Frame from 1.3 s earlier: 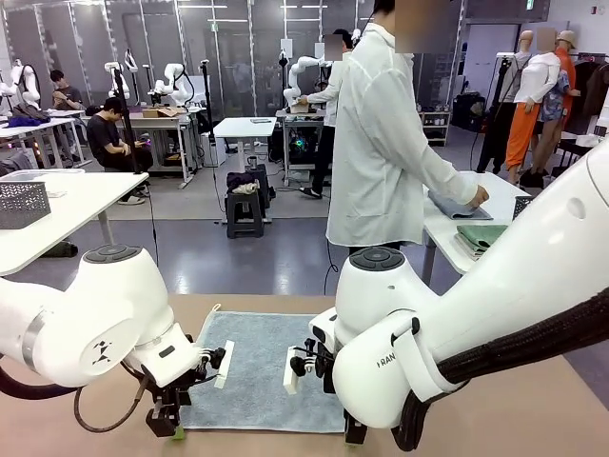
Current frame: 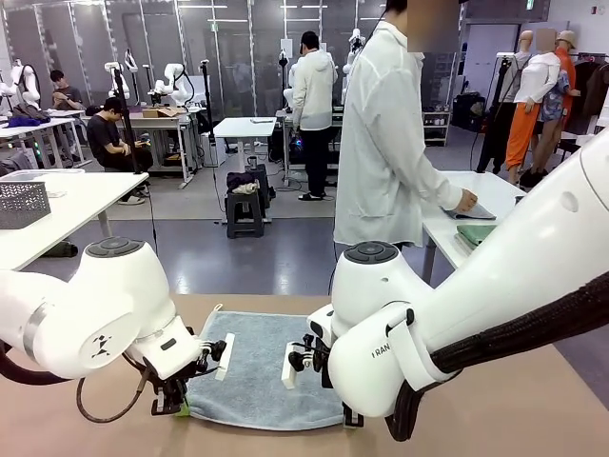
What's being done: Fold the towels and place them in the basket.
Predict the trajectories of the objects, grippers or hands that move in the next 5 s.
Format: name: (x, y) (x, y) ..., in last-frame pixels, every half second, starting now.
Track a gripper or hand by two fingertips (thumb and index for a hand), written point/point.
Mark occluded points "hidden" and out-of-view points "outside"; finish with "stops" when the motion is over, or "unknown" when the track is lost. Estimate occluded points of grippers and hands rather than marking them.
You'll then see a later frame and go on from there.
light blue towel: (269, 369) (269, 363) (269, 356) (268, 349) (269, 345) (269, 340) (271, 337) stops
gray-blue towel: (465, 207) (462, 201) (458, 196) (454, 190) hidden hidden hidden hidden hidden hidden hidden
hand on the left: (475, 201)/(470, 210) (464, 199)/(459, 208) (453, 197)/(447, 207) (442, 195)/(436, 205) outside outside outside outside outside outside outside
robot's left gripper: (183, 414)/(184, 411) (183, 403)/(184, 400) (177, 371)/(178, 369) (178, 373)/(178, 371) (190, 348)/(191, 346) (197, 313)/(198, 311) (217, 305)/(217, 303) (218, 297)/(218, 295) (220, 302)/(220, 300) (216, 307)/(216, 302) (216, 311)/(216, 294)
robot's right gripper: (348, 426)/(348, 429) (348, 417)/(348, 420) (351, 374)/(351, 378) (351, 377)/(351, 381) (342, 346)/(342, 349) (338, 313)/(338, 315) (335, 299)/(334, 301) (338, 301)/(337, 303) (340, 304)/(340, 306) (345, 309)/(345, 312) (342, 295)/(339, 311)

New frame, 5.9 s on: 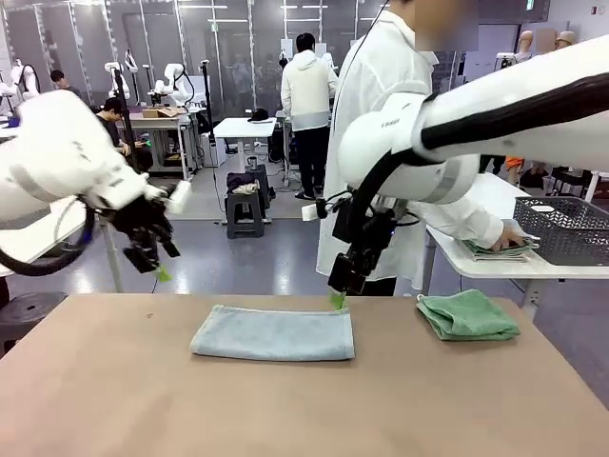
dark gray plastic basket: (568, 230) (568, 230) (568, 230) (568, 230) (568, 230) (568, 230) (568, 230) (554, 222) hidden (485, 183) (476, 187)
hand on the left: (520, 235)/(525, 244) (497, 236)/(501, 244) (459, 249)/(457, 257) (428, 259)/(422, 268) outside (505, 246)/(499, 260) (500, 246)/(493, 258) (496, 247)/(497, 259) outside (499, 151)/(503, 160) (493, 156)/(497, 165)
robot's left gripper: (168, 280)/(178, 257) (125, 281)/(139, 258) (103, 296)/(119, 276) stops
robot's right gripper: (354, 292)/(334, 306) (356, 310)/(328, 320) (353, 309)/(326, 317) (345, 331)/(313, 327) (354, 329)/(322, 322) (369, 320)/(338, 313) (367, 324)/(337, 316) (366, 322)/(336, 315) (366, 323)/(336, 315) (366, 329)/(336, 322) (362, 334)/(335, 327)

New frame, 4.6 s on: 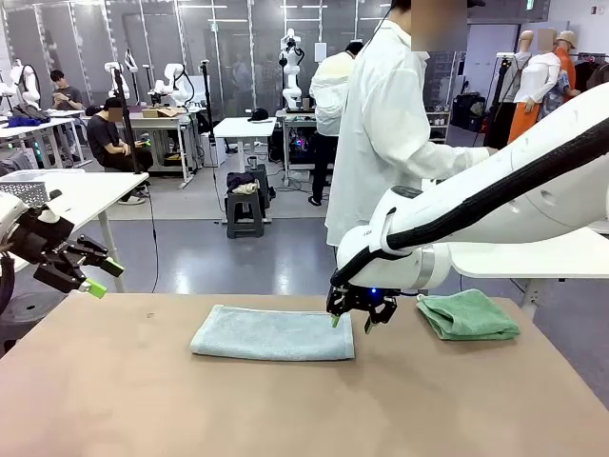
light blue towel: (273, 334) (273, 334) (273, 334) (273, 334) (273, 334) (274, 335) (274, 335) (297, 333) (310, 330) (307, 326) (285, 332)
dark gray plastic basket: (485, 183) (474, 189) (474, 190) stops
robot's right gripper: (366, 331)/(335, 324) (360, 333)/(336, 328) (356, 335)/(333, 329) (355, 335)/(332, 330) (353, 336)/(332, 332) (342, 335)/(340, 335) (341, 336)/(339, 335) (353, 330)/(350, 330) (381, 324)/(379, 324) (370, 290)/(368, 290) (300, 298)/(297, 298)

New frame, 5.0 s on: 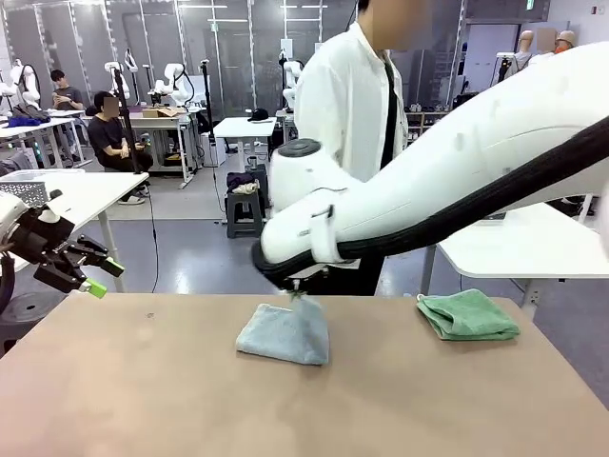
hand on the left: outside outside outside outside outside (307, 253)/(304, 261) (301, 253)/(297, 260) stops
robot's right gripper: (300, 298)/(297, 298) (272, 302)/(269, 301) (270, 308)/(264, 307) (272, 308)/(253, 302) (297, 310)/(273, 302) (331, 329)/(305, 319) (326, 333)/(300, 320) (326, 332)/(301, 320) (326, 332)/(301, 320) (323, 335)/(298, 323) (324, 340)/(299, 328)

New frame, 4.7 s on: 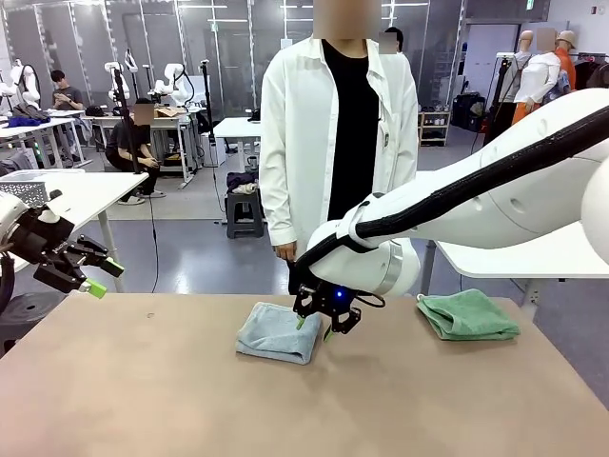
light blue towel: (280, 333) (280, 333) (280, 333) (279, 334) (277, 334) (299, 328) (336, 317) (373, 307) (403, 295) (431, 284) (448, 279)
hand on the right: outside outside outside outside (403, 254)/(406, 259) outside outside outside outside outside (379, 251)/(382, 257)
robot's right gripper: (324, 339)/(299, 326) (323, 340)/(298, 328) (316, 335)/(303, 328) (308, 332)/(307, 332) (307, 333)/(305, 332) (307, 333)/(305, 333) (329, 317)/(327, 317) (384, 278)/(382, 278) (427, 247)/(426, 247) (447, 241)/(445, 241) (450, 242)/(448, 242)

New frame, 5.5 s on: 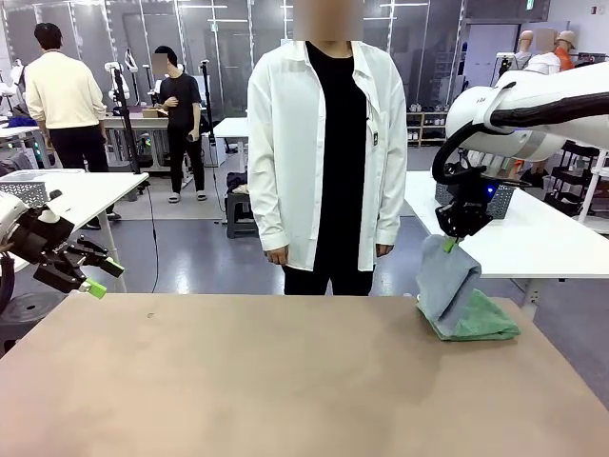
light blue towel: (447, 283) (453, 288) (454, 298) (457, 300) (460, 302) stops
hand on the left: (287, 255)/(285, 266) (288, 255)/(285, 266) (290, 255)/(287, 266) (287, 257)/(285, 267) (284, 258)/(282, 268) (285, 260)/(283, 270) (290, 262)/(287, 272) (294, 264)/(291, 274) (305, 265)/(301, 276) (321, 266)/(317, 276) (327, 266)/(323, 277)
hand on the right: (377, 251)/(380, 257) (377, 252)/(379, 258) (380, 253)/(383, 259) (376, 252)/(379, 258) (373, 252)/(375, 257) (375, 255)/(378, 260) (382, 260)/(385, 266) (388, 265)/(391, 272) (397, 271)/(400, 278) (407, 276)/(410, 284) (433, 276)/(438, 285)
robot's right gripper: (451, 250)/(450, 250) (459, 255)/(458, 255) (465, 271)/(464, 271) (475, 280)/(474, 279) (485, 284)/(476, 280) (488, 291)/(470, 282) (509, 260)/(483, 251) (569, 199)/(535, 188) (585, 192)/(547, 176) (596, 190)/(558, 174) (594, 189)/(555, 173)

